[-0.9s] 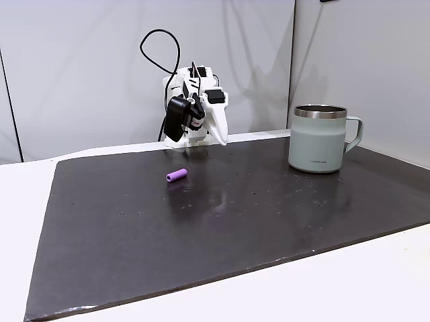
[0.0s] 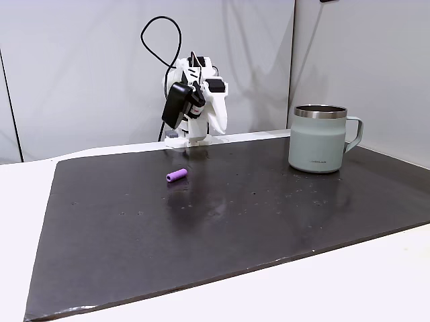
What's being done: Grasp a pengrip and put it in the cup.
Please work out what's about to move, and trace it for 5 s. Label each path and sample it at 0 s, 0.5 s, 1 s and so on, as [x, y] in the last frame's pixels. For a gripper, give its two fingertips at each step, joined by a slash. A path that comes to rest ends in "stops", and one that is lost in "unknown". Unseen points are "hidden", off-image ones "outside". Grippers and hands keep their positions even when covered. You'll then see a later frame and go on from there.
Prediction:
purple pen grip: [177, 175] [177, 175] [177, 175] [177, 175] [177, 175] [179, 171] [185, 161] [191, 150] [243, 119] [294, 88] [311, 83]
white robot gripper: [221, 134]/[224, 133] [212, 121]/[215, 120] [198, 135]/[200, 135] [185, 149]/[190, 149] [173, 158]/[184, 159] [169, 161]/[182, 162] [178, 156]/[188, 158] [186, 151]/[193, 153] [238, 120]/[245, 120] [289, 90]/[297, 87] [307, 86]/[315, 82]

